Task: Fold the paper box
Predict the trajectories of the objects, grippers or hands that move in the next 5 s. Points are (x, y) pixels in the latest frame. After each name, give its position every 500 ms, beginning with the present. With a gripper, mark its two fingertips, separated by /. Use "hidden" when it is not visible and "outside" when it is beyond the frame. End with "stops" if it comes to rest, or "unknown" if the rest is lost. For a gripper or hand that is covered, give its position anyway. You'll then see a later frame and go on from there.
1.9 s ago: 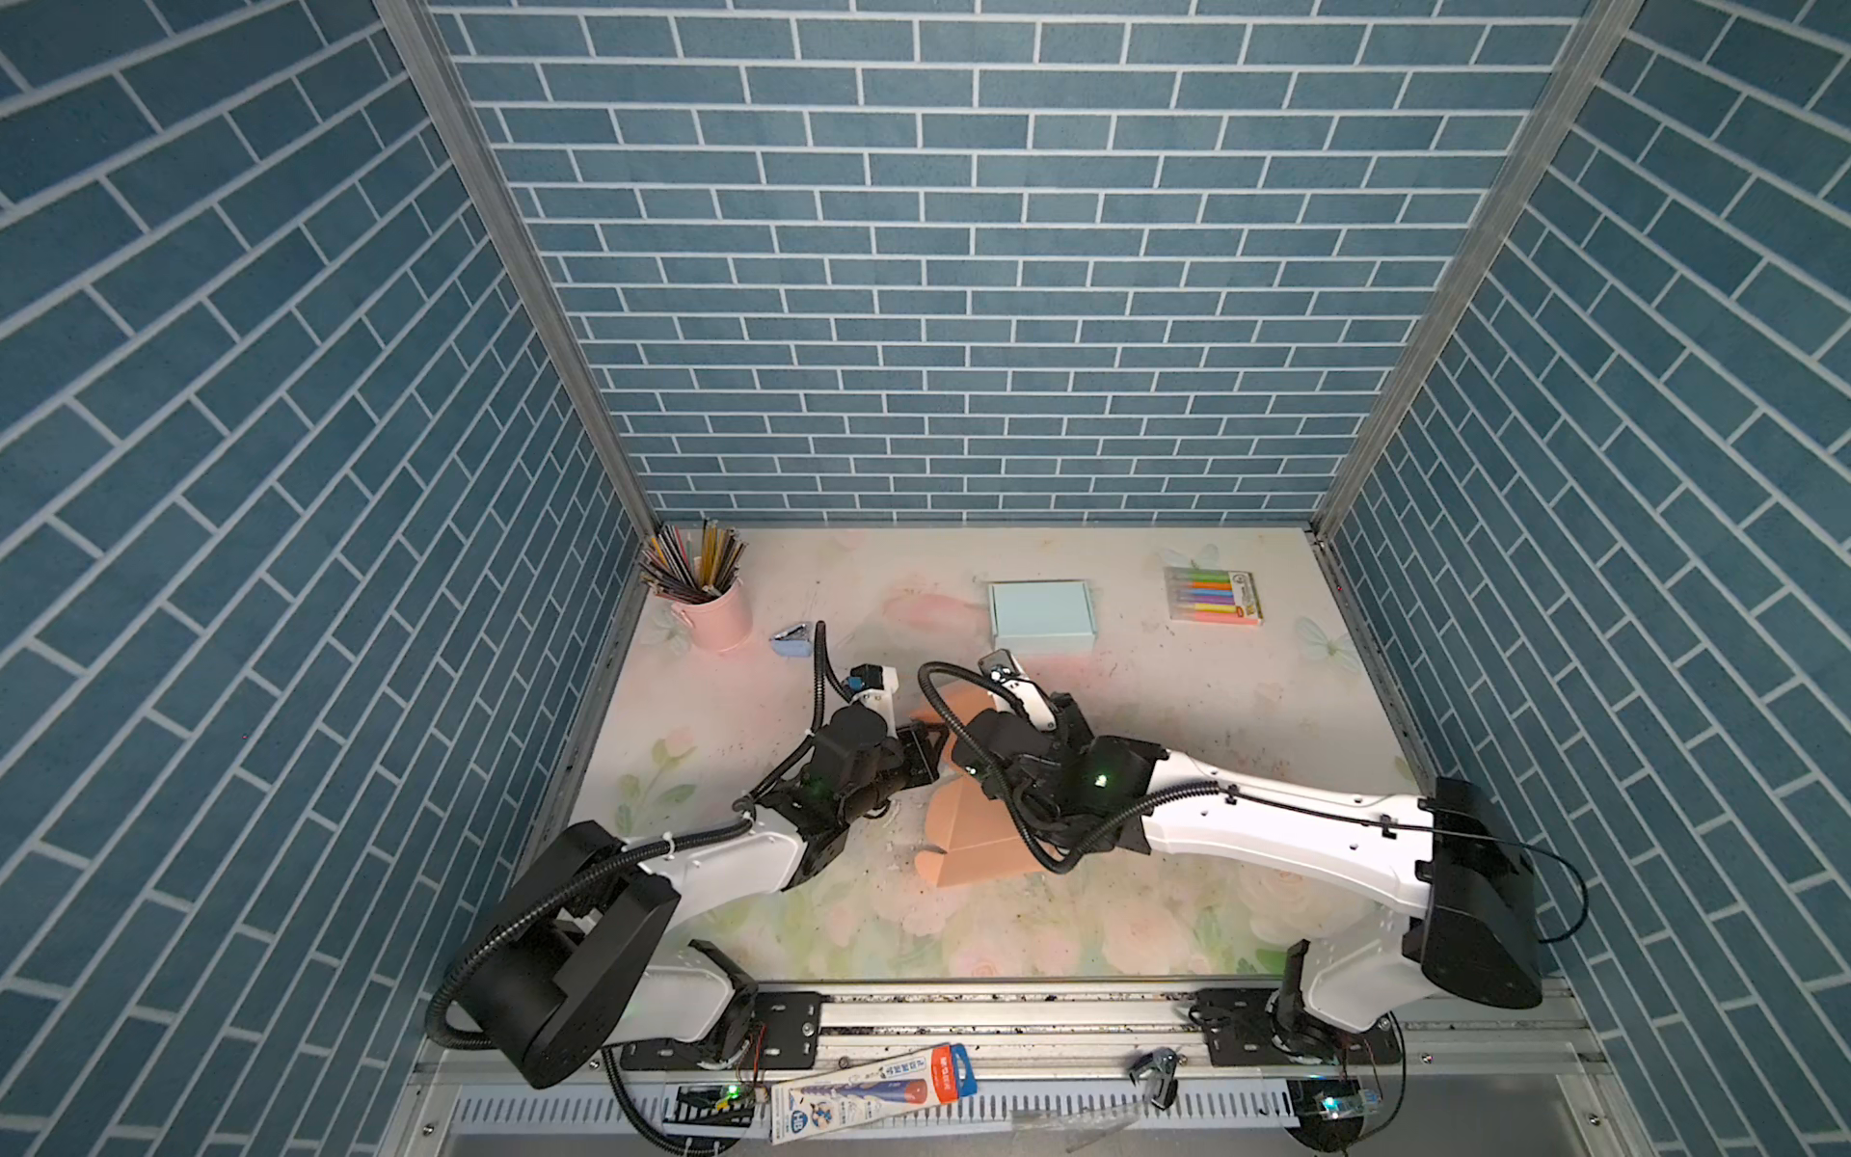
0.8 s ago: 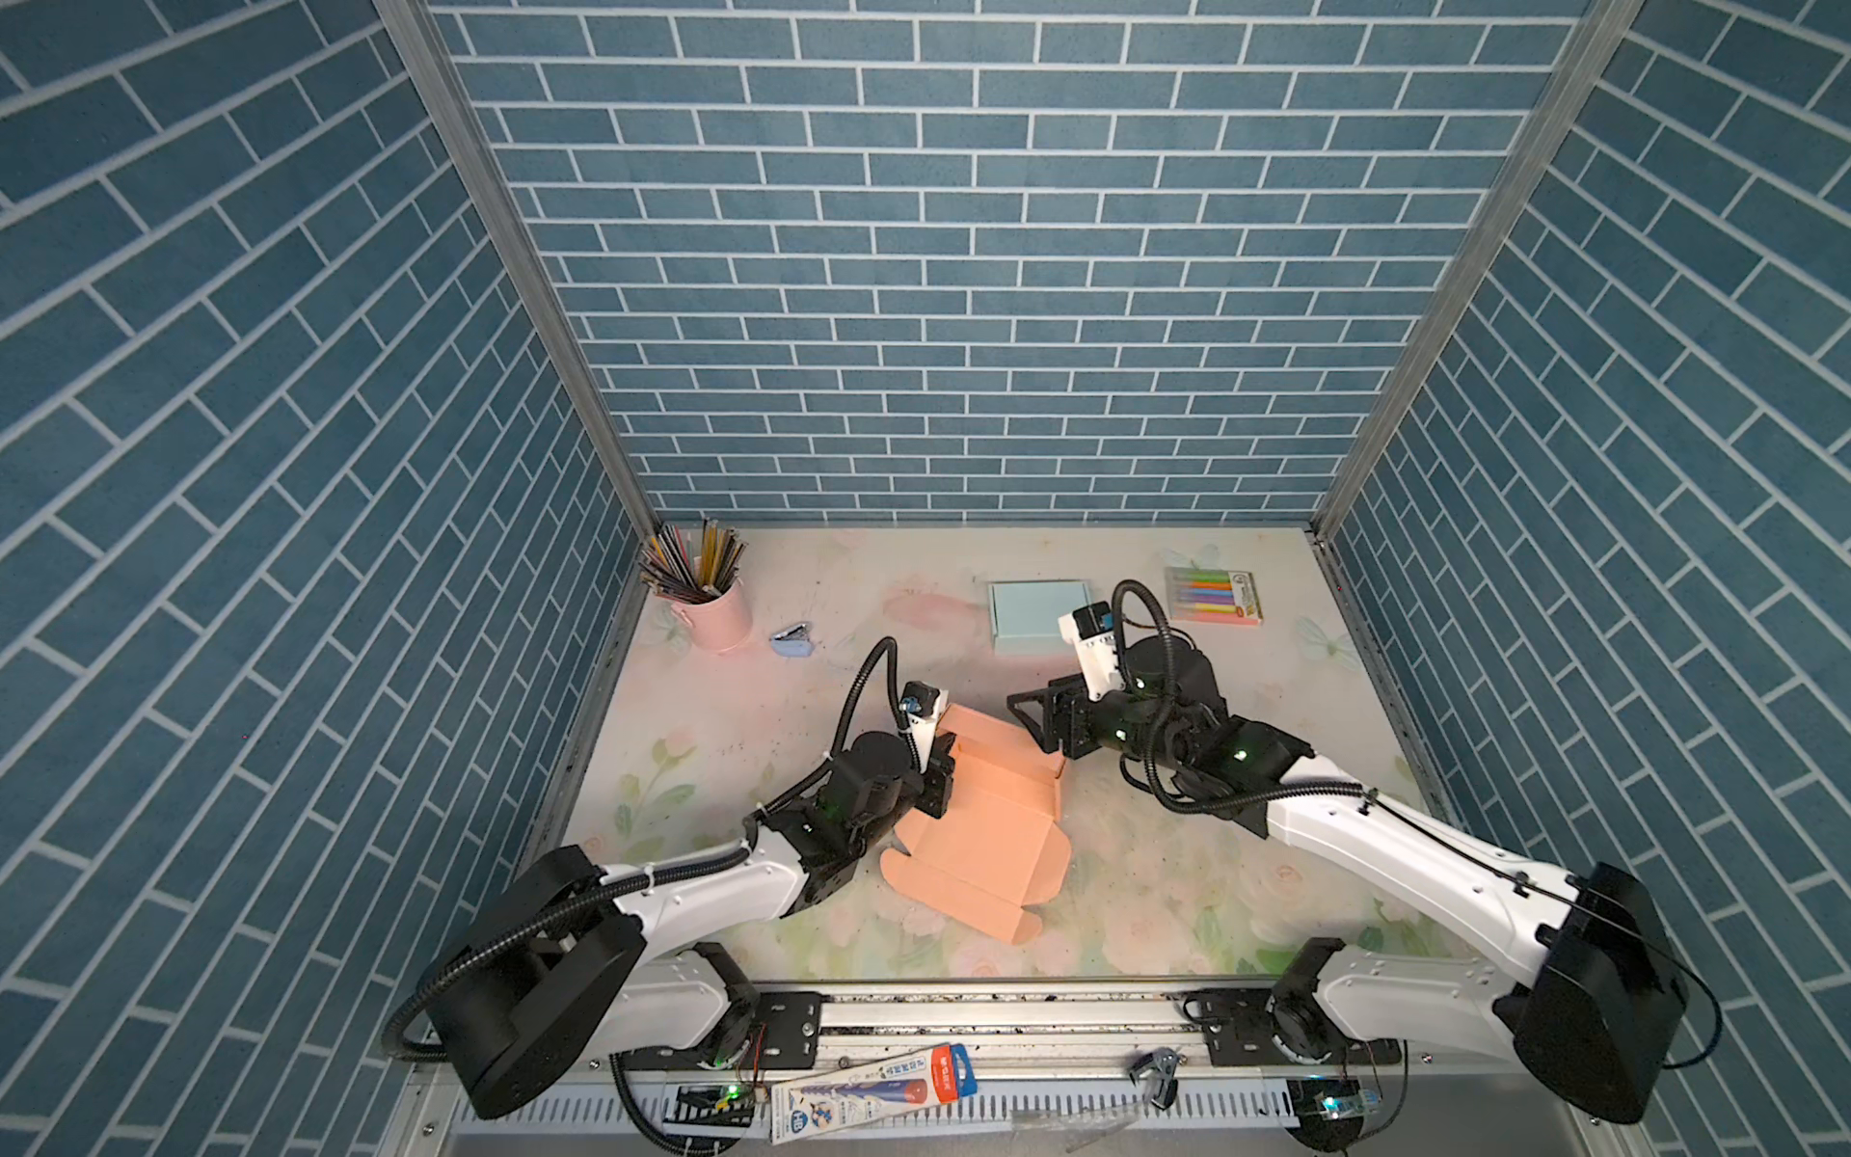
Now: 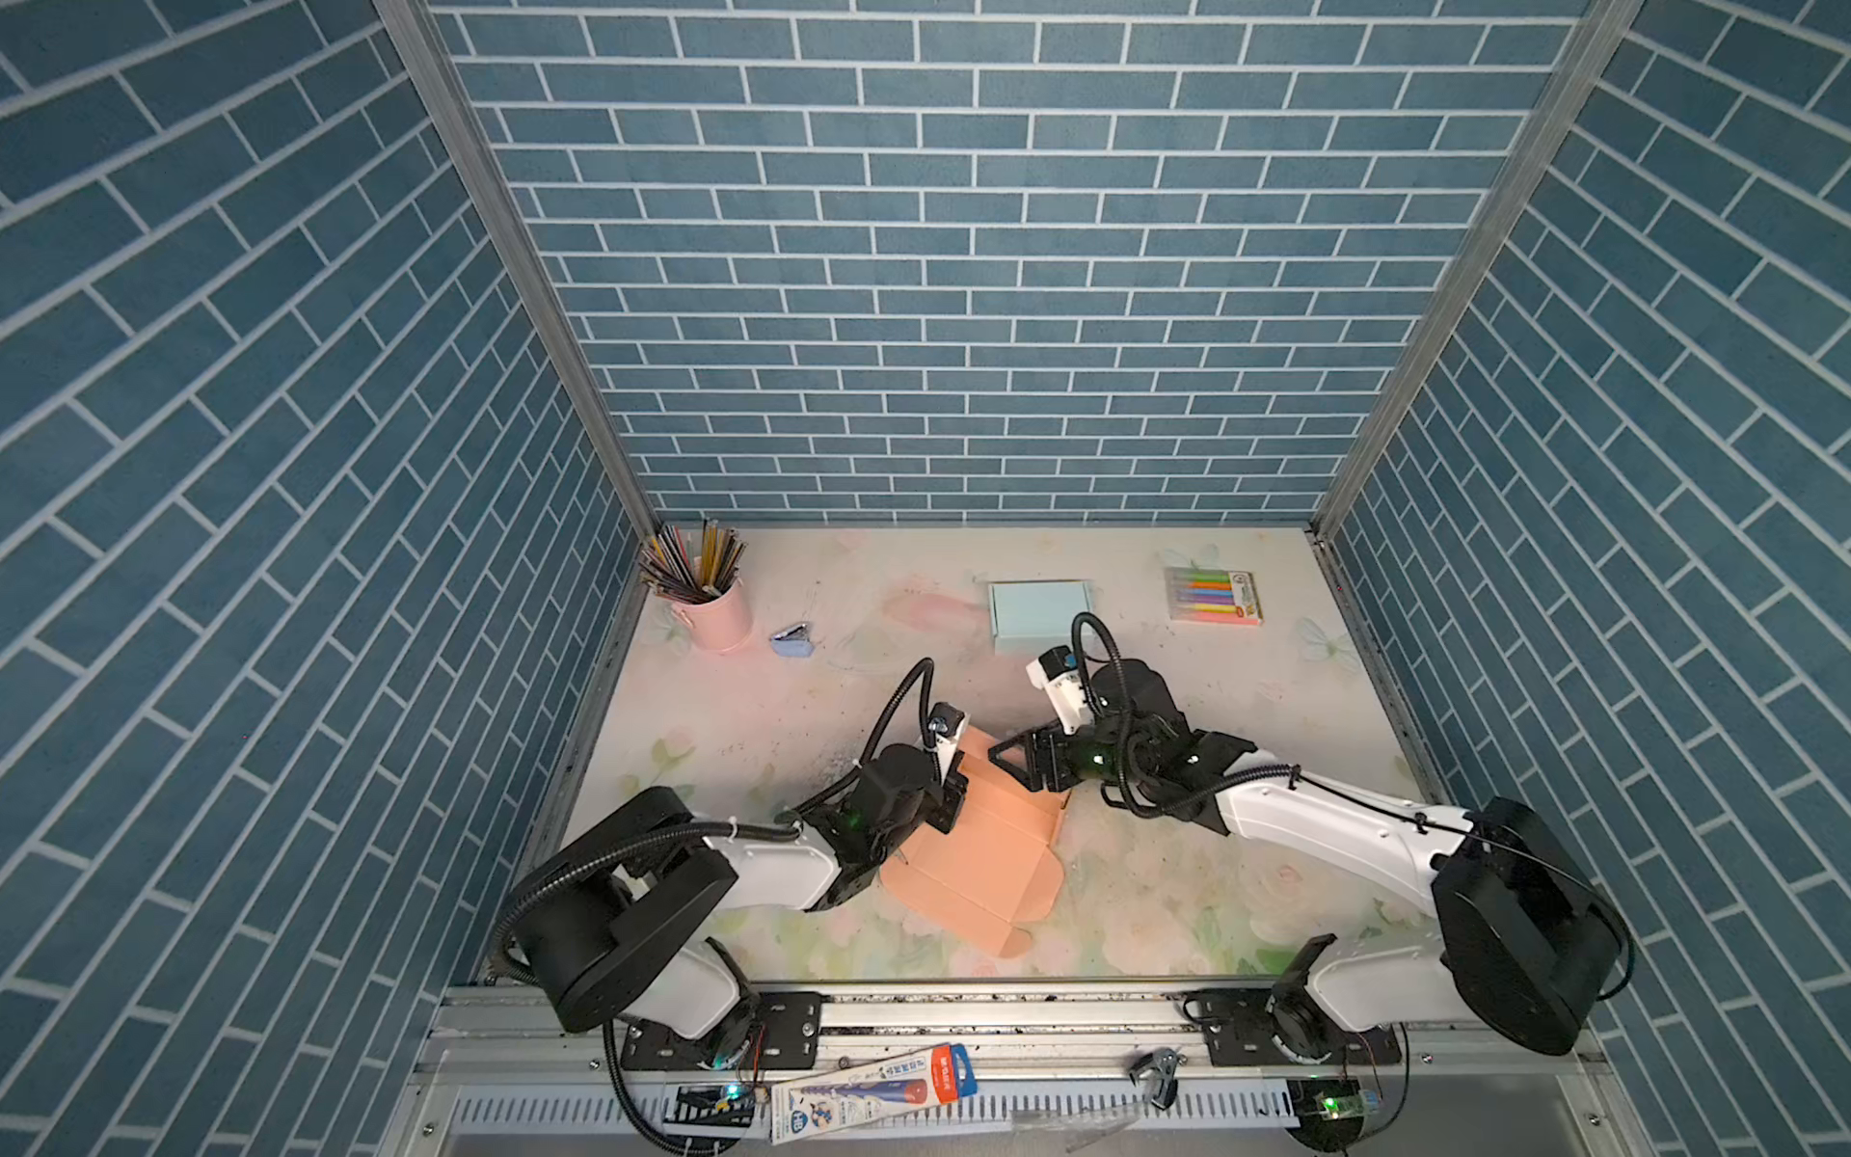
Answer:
orange paper box: (980, 839) (980, 839) (980, 840) (980, 842) (980, 842) (980, 842) (981, 841) (983, 839) (989, 832) (1003, 807) (1010, 786)
robot's left gripper: (958, 753)/(962, 755) (959, 753)/(966, 757) (955, 758)/(965, 764) (947, 767)/(965, 778) (943, 770)/(963, 782) (938, 771)/(960, 783) (932, 791)/(958, 802) (920, 795)/(951, 807) (914, 788)/(947, 799) (888, 767)/(936, 775) (887, 791)/(938, 790)
robot's right gripper: (992, 752)/(1023, 741) (996, 759)/(1027, 748) (996, 759)/(1030, 746) (985, 768)/(1020, 748) (988, 767)/(1027, 745) (990, 758)/(1030, 735) (980, 774)/(1019, 744) (988, 787)/(1027, 756) (997, 771)/(1028, 749) (1017, 759)/(1042, 746) (1042, 750)/(1064, 744)

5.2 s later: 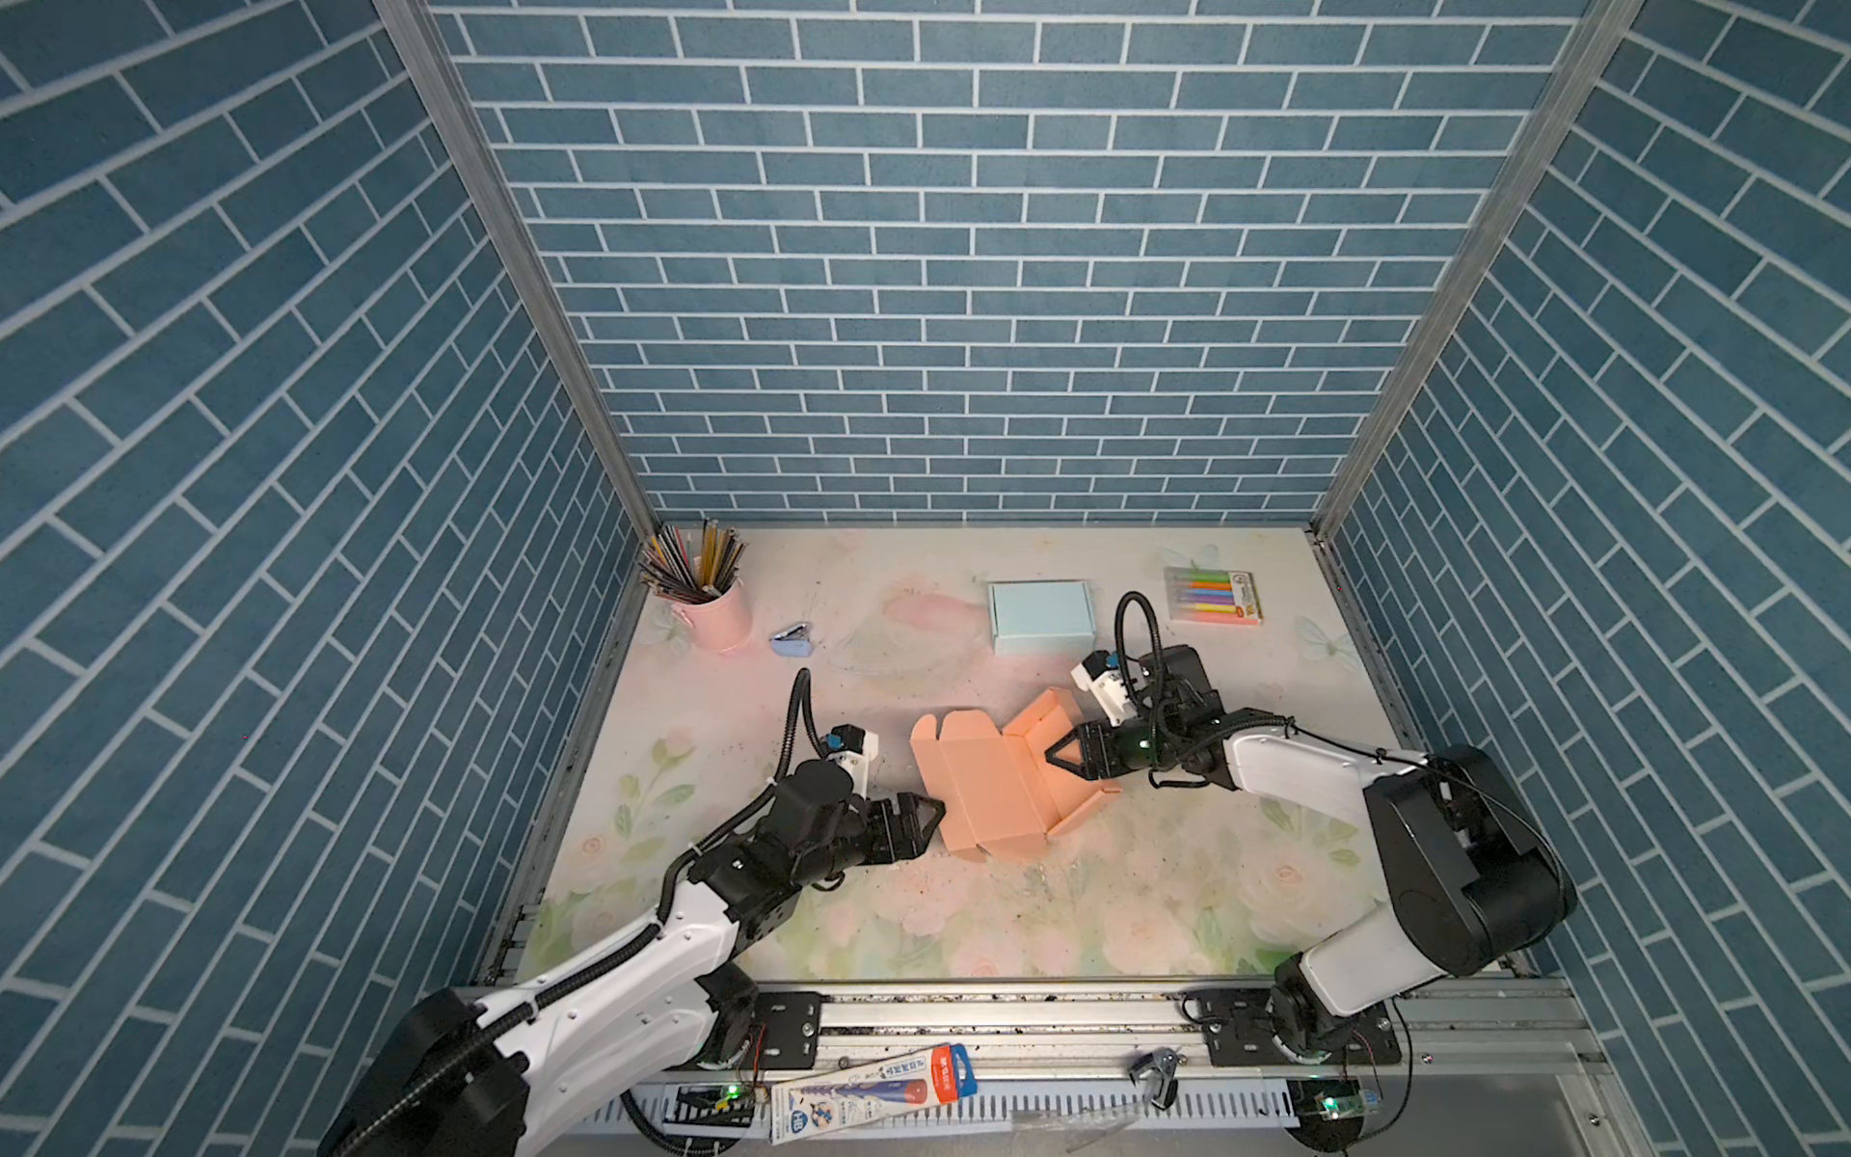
robot's left gripper: (893, 813)/(943, 808) (923, 808)/(957, 802) (944, 794)/(954, 792) (945, 791)/(949, 790) (936, 752)/(938, 752) (944, 745)/(946, 745) (959, 734)/(961, 735) stops
robot's right gripper: (1047, 756)/(1068, 751) (1048, 763)/(1069, 758) (1050, 766)/(1073, 760) (1055, 767)/(1082, 759) (1075, 775)/(1106, 764) (1094, 749)/(1130, 731) (1069, 722)/(1096, 690) (1036, 727)/(1050, 688) (1019, 732)/(1029, 696) (1002, 736)/(1006, 718) (1003, 728)/(1005, 721)

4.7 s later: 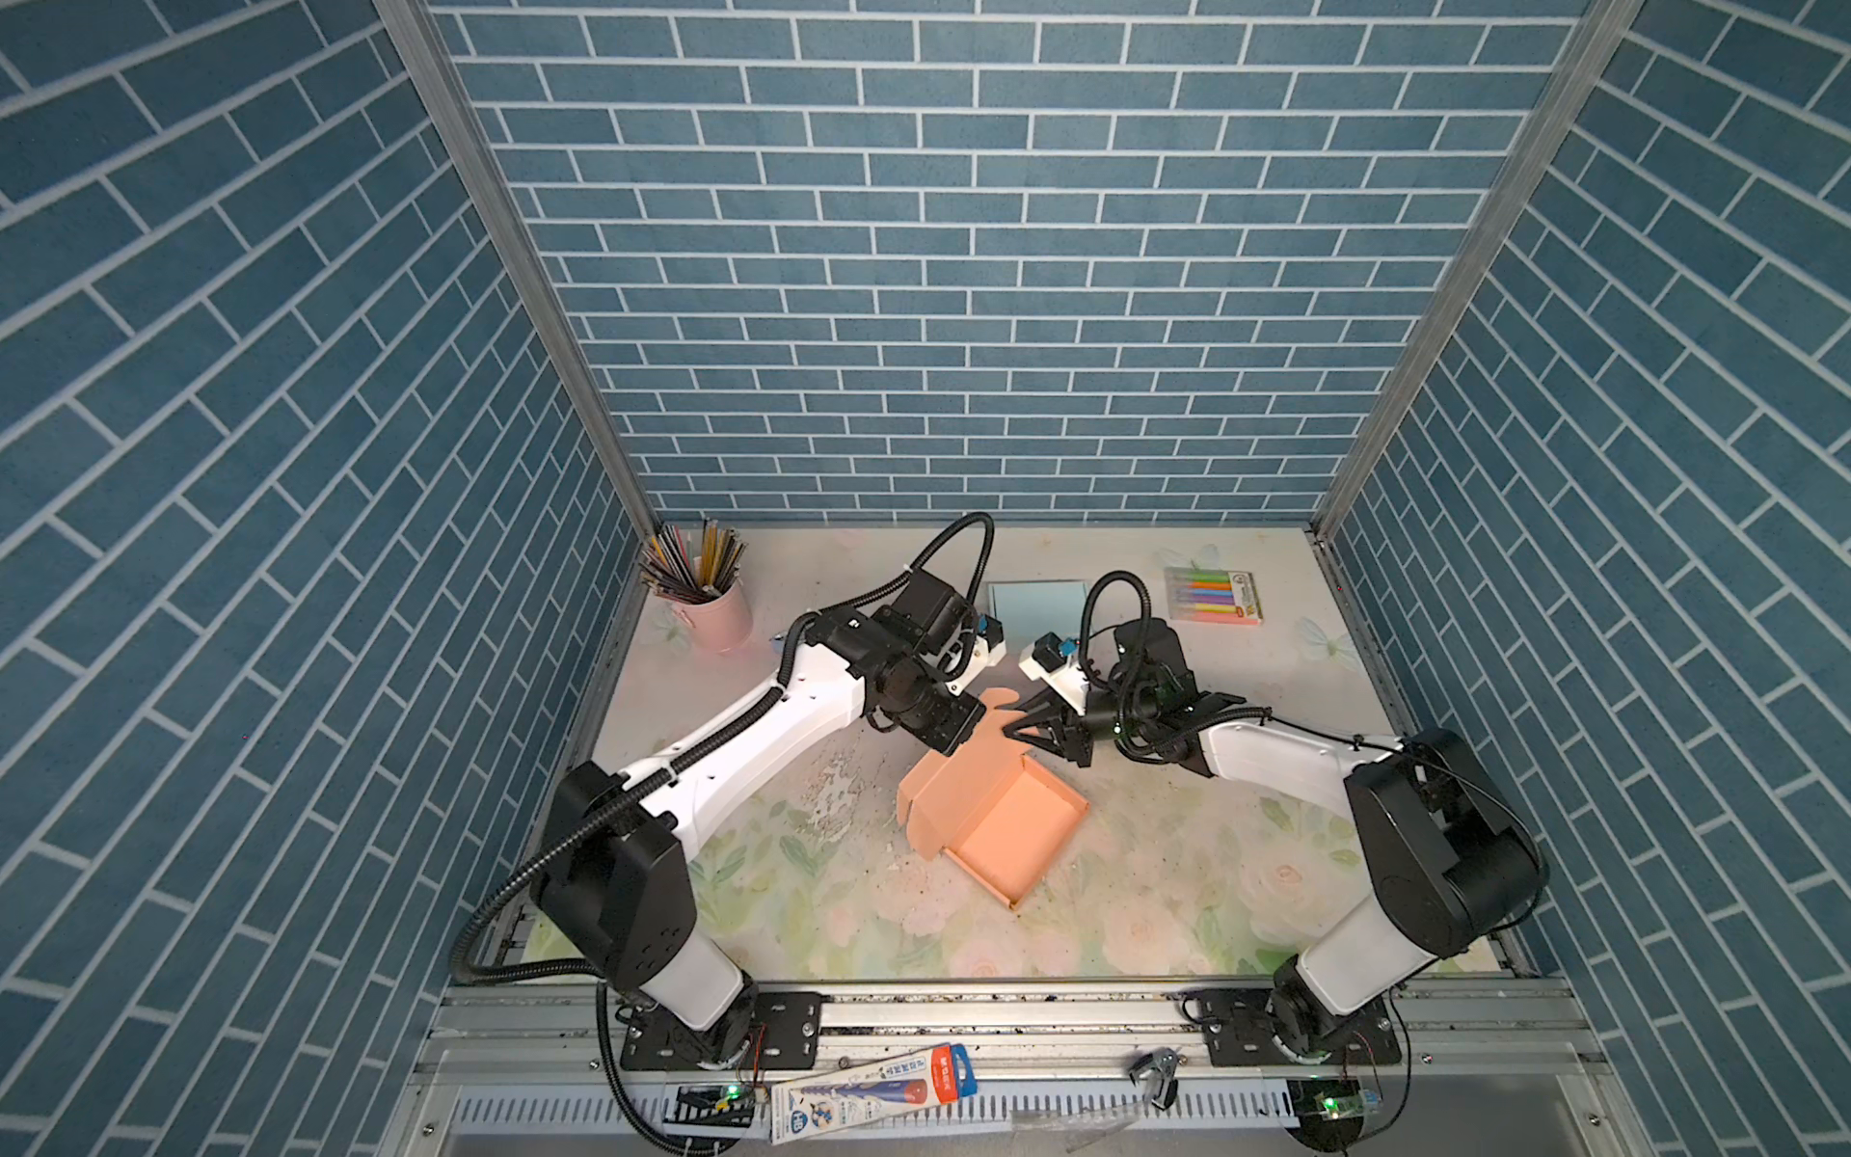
orange paper box: (992, 798) (991, 798) (980, 798) (998, 798) (1012, 798) (1018, 793) (1018, 790) (1015, 787) (1015, 785) (1010, 765) (1006, 740)
robot's left gripper: (967, 735)/(969, 736) (967, 735)/(968, 736) (952, 721)/(977, 738) (889, 702)/(942, 722) (911, 743)/(958, 760) (935, 755)/(968, 769) (943, 770)/(955, 775) (946, 770)/(948, 771) (948, 768)/(950, 768) (947, 753)/(948, 753) (952, 715)/(953, 715)
robot's right gripper: (1004, 731)/(1006, 720) (1003, 728)/(1004, 724) (1015, 731)/(1015, 730) (1035, 734)/(1036, 733) (1054, 743)/(1055, 742) (1070, 741)/(1071, 740) (1074, 738)/(1075, 737) (1074, 741)/(1078, 737) (1079, 738)/(1080, 738) (1067, 729)/(1068, 728) (1062, 703)/(1065, 701)

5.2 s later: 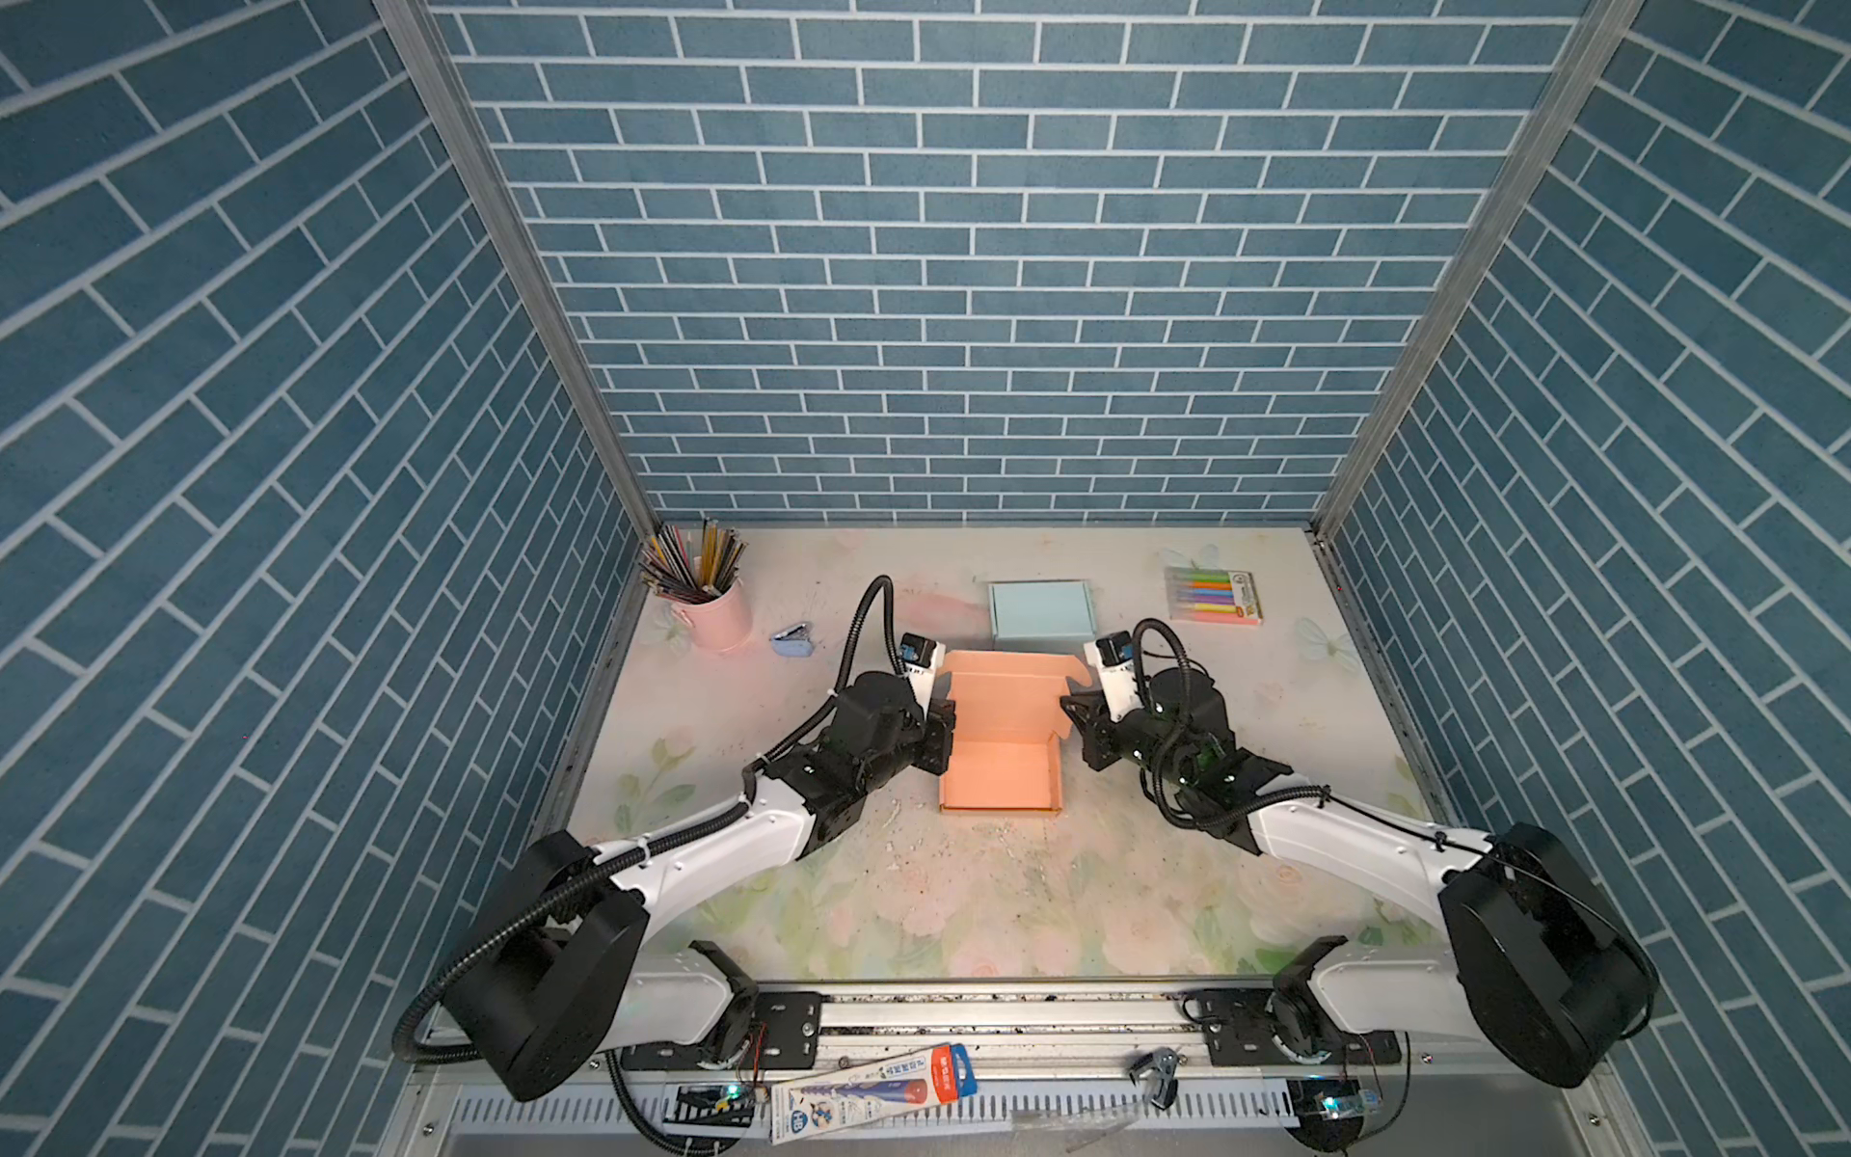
orange paper box: (1006, 732) (1006, 726) (1015, 740) (1018, 754) (1022, 767) (1030, 775) (1038, 775) stops
robot's left gripper: (954, 706)/(955, 707) (955, 701)/(956, 701) (957, 722)/(958, 723) (958, 742)/(959, 742) (965, 746)/(966, 746) (973, 769)/(974, 769) (979, 775)/(981, 775) (983, 776)/(984, 777) (982, 786)/(985, 788) (979, 792)/(1001, 804) (969, 806)/(1018, 840)
robot's right gripper: (1061, 701)/(1065, 699) (1056, 700)/(1062, 697) (1058, 707)/(1064, 704) (1064, 724)/(1070, 721) (1068, 744)/(1074, 740) (1075, 765)/(1082, 762) (1095, 775)/(1116, 769) (1134, 759)/(1162, 752) (1103, 705)/(1129, 698) (1082, 733)/(1106, 726) (1079, 736)/(1102, 730)

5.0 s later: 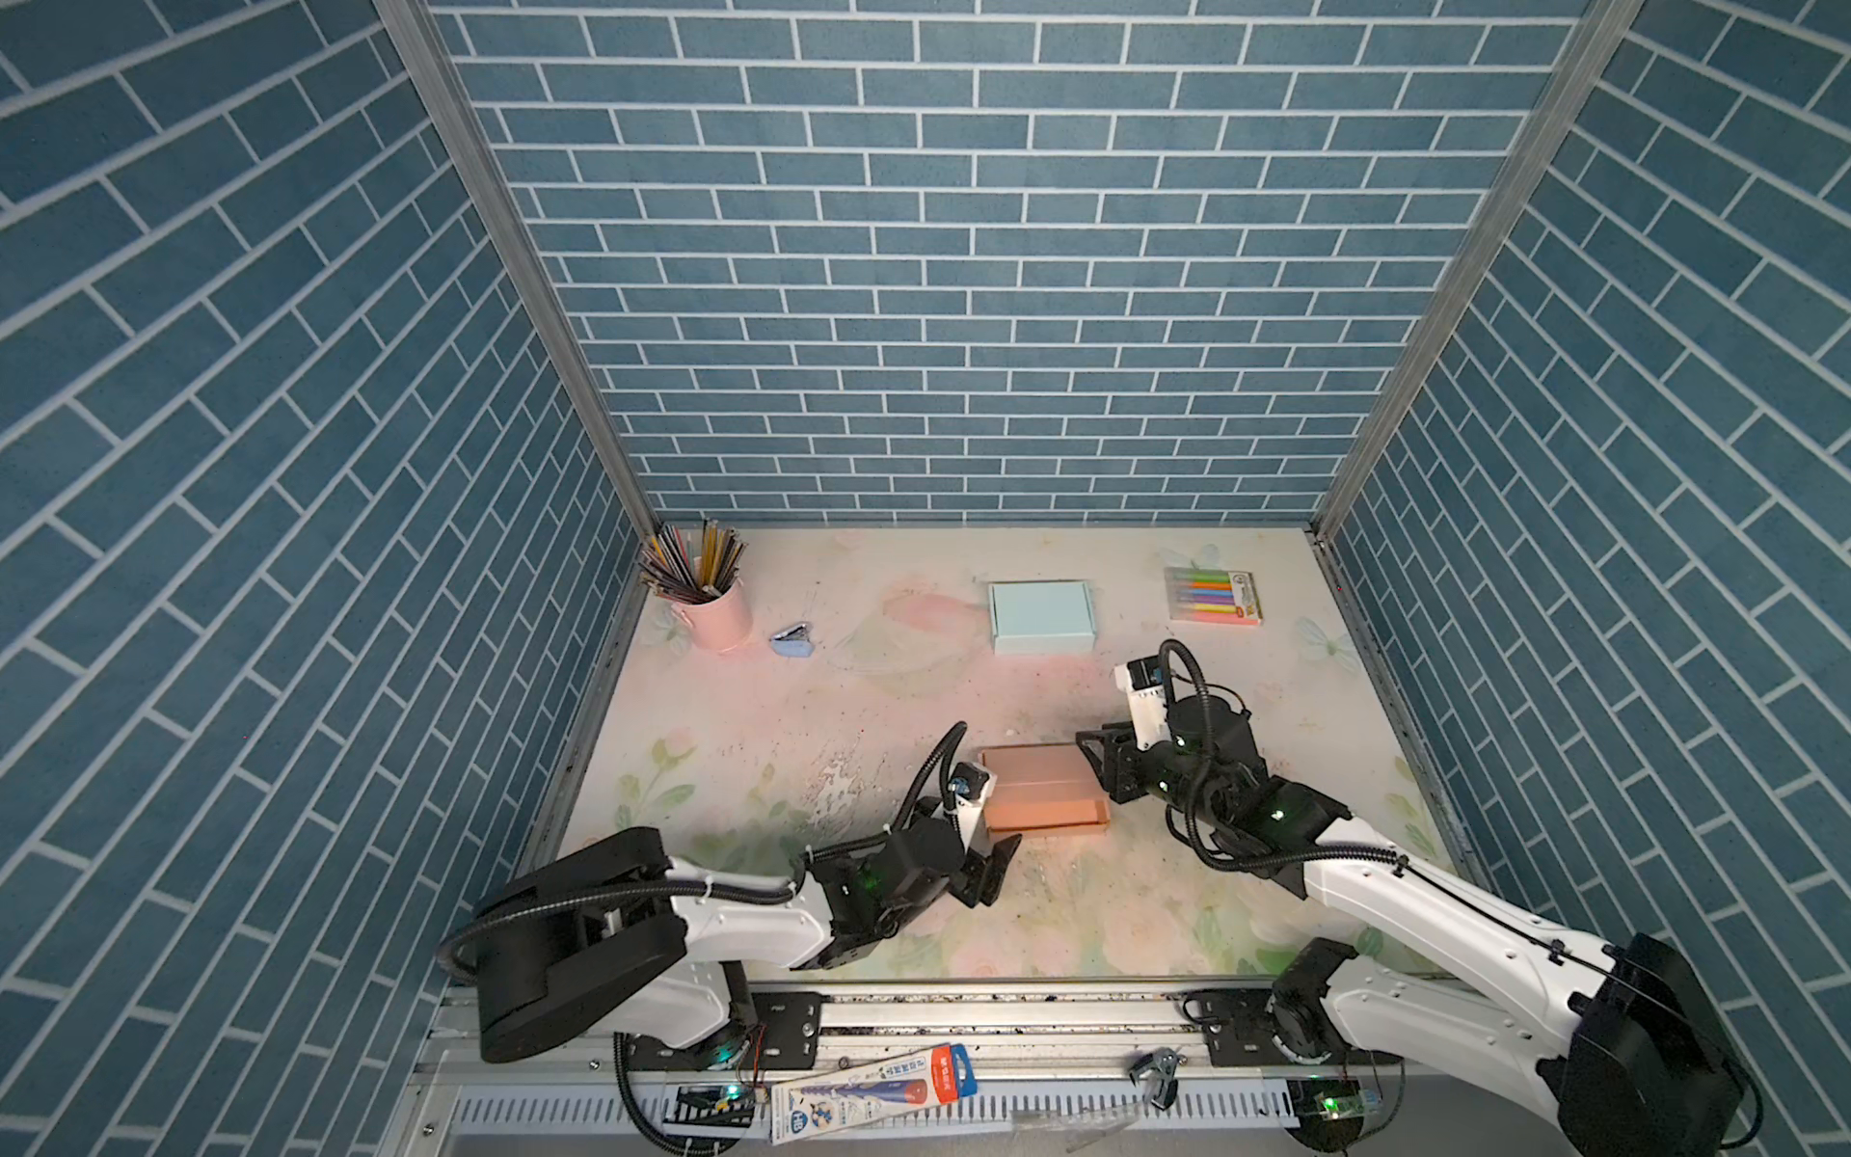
robot's left gripper: (969, 806)/(1018, 840) (963, 816)/(1017, 855) (962, 821)/(1015, 865) (952, 750)/(1009, 780) (958, 740)/(1012, 757) (963, 750)/(1014, 764) (962, 766)/(1012, 778) (959, 779)/(1007, 790) stops
robot's right gripper: (1079, 736)/(1102, 730) (1079, 736)/(1102, 730) (1082, 739)/(1106, 733) (1081, 750)/(1105, 743) (1077, 759)/(1100, 752) (1076, 765)/(1100, 758) (1079, 778)/(1102, 771) (1081, 797)/(1104, 789) stops

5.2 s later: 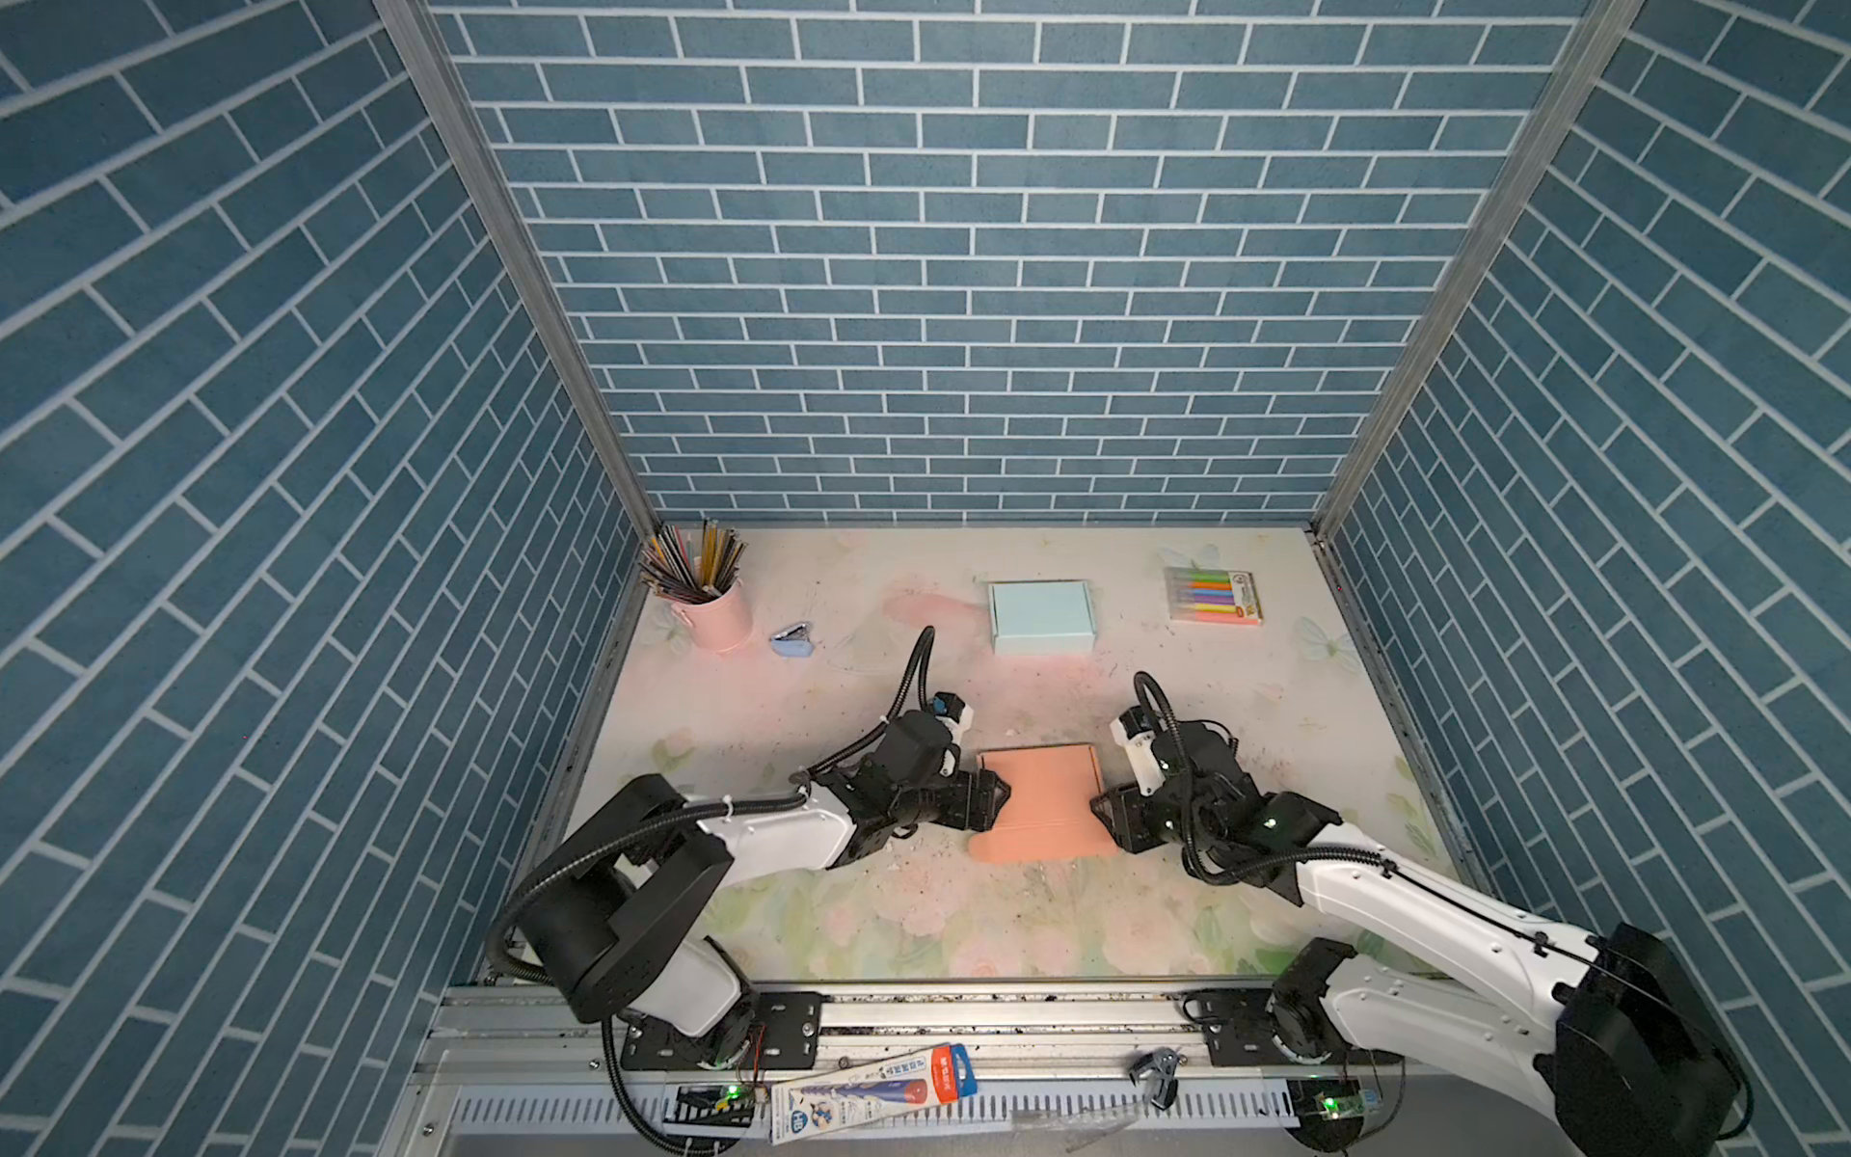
robot's left gripper: (958, 781)/(1007, 792) (957, 797)/(1010, 811) (973, 830)/(1025, 845) (982, 842)/(1031, 856) (983, 844)/(1031, 857) (973, 840)/(1022, 853) (963, 848)/(1012, 861) (973, 857)/(1020, 871) stops
robot's right gripper: (1092, 805)/(1119, 798) (1094, 828)/(1126, 821) (1088, 831)/(1122, 825) (1084, 841)/(1117, 835) (1075, 845)/(1106, 840) stops

